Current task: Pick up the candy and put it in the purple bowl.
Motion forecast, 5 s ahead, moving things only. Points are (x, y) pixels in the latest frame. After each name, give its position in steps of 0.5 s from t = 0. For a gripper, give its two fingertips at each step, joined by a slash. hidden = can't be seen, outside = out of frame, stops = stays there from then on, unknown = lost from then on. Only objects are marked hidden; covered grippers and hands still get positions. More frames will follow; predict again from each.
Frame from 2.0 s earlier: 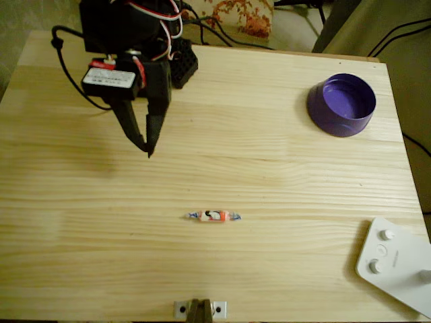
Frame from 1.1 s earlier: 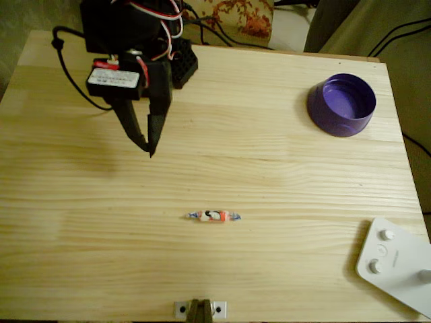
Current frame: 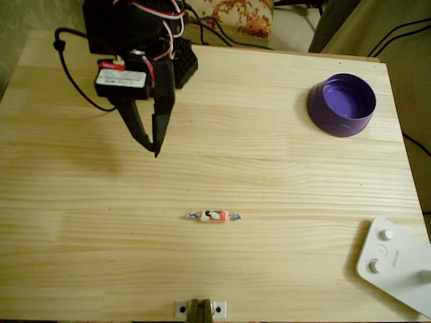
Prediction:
gripper: (156, 155)/(156, 155) (152, 155)/(152, 155) (152, 155)/(152, 155) (155, 154)/(155, 154) (153, 155)/(153, 155) (152, 155)/(152, 155) (157, 156)/(157, 156) (168, 163)/(168, 163) (205, 191)/(205, 191) (225, 214)/(225, 214) (228, 206)/(226, 212)

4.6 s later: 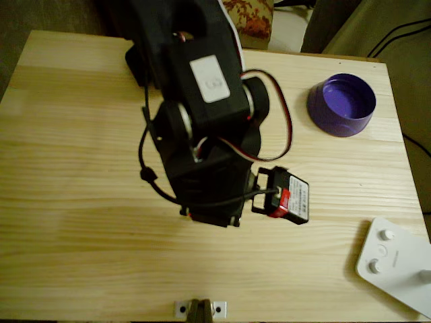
gripper: (225, 212)/(225, 212) (228, 205)/(225, 214) (225, 197)/(216, 224) (218, 208)/(210, 236) (219, 207)/(212, 235) (223, 203)/(216, 229) (222, 204)/(218, 217) (224, 210)/(221, 220) (220, 201)/(210, 211) (228, 94)/(211, 100) outside

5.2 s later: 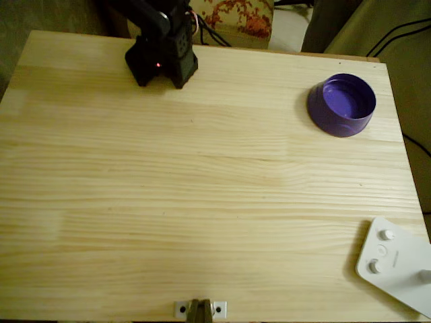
wrapped candy: hidden (331, 1) (355, 38) (366, 74) (357, 98) (350, 106) stops
gripper: outside outside (366, 38)/(370, 45) (378, 74)/(382, 81) (363, 84)/(367, 94) (356, 82)/(363, 98) (377, 48)/(377, 48) (338, 11)/(338, 11) (195, 38)/(195, 38) (139, 101)/(139, 101) (152, 150)/(152, 150)

